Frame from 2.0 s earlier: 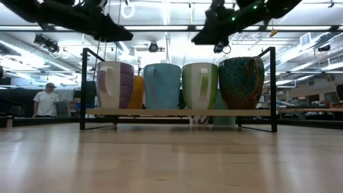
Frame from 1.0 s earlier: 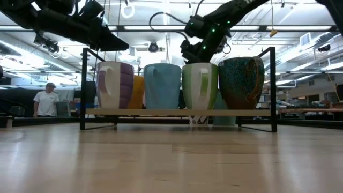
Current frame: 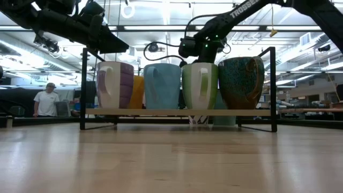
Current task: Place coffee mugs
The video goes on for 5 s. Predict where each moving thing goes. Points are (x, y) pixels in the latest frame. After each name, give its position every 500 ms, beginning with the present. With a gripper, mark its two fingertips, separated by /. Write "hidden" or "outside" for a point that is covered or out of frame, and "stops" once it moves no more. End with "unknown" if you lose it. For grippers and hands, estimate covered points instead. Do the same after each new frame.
black and white patterned mug: (199, 109) (199, 109) (198, 109) (196, 102) (194, 92) (194, 86) (195, 85) (196, 88) (197, 89) (198, 89) hidden
robot's right gripper: (191, 101)/(196, 101) (192, 105)/(194, 105) (193, 105)/(194, 105) (194, 103)/(194, 102) (192, 89)/(191, 89) (190, 74)/(190, 75) (194, 78)/(193, 78) (194, 77)/(194, 78) (195, 76)/(194, 78) (196, 75)/(195, 79) (199, 75)/(198, 78)

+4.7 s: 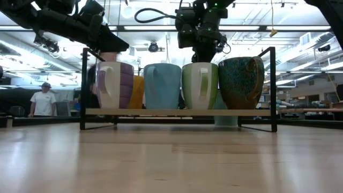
robot's right gripper: (198, 75)/(196, 78) (201, 75)/(200, 78) (202, 69)/(200, 73) (200, 69)/(199, 72) (194, 74)/(194, 75) (196, 74)/(197, 76) (180, 66)/(181, 69) (180, 71)/(180, 74) (183, 80)/(183, 82) (187, 81)/(187, 83) (196, 75)/(196, 77)

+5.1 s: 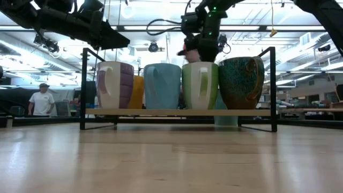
plain pale teal mug: (226, 108) (226, 108) (226, 108) (226, 108) (226, 108) (226, 108) (226, 108) (226, 108) (226, 108) (223, 107) (216, 101)
robot's right gripper: (202, 75)/(202, 77) (218, 81)/(217, 83) (215, 87)/(214, 89) (208, 87)/(207, 90) (205, 87)/(205, 89) (208, 80)/(208, 81) (215, 85)/(216, 85) (217, 92)/(220, 91) (218, 100)/(220, 100) (218, 100)/(219, 100) (213, 94)/(213, 94)

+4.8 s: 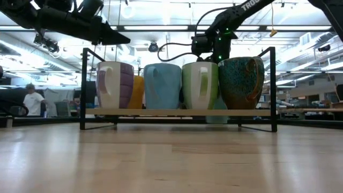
plain pale teal mug: (218, 106) (213, 93) (217, 88) (222, 87) (224, 88) (225, 89) stops
robot's right gripper: (215, 98)/(215, 97) (210, 82)/(210, 82) (212, 73)/(212, 73) (218, 74)/(218, 74) (220, 74)/(220, 75) (222, 73)/(222, 75) (224, 73)/(223, 75) (222, 70)/(221, 72) (220, 62)/(219, 65) (223, 74)/(222, 75) (226, 73)/(224, 76)

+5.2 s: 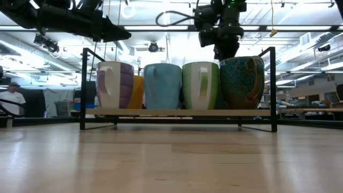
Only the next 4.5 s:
robot's left gripper: (130, 37)/(132, 35) (126, 33)/(126, 30) (118, 33)/(117, 27) (102, 37)/(100, 30) (99, 42)/(96, 34) (95, 45)/(92, 37) stops
robot's right gripper: (225, 73)/(224, 75) (220, 58)/(220, 60) (226, 41)/(226, 43) (238, 33)/(239, 36) (246, 43)/(247, 47) (254, 43)/(254, 49) (254, 46)/(253, 52) stops

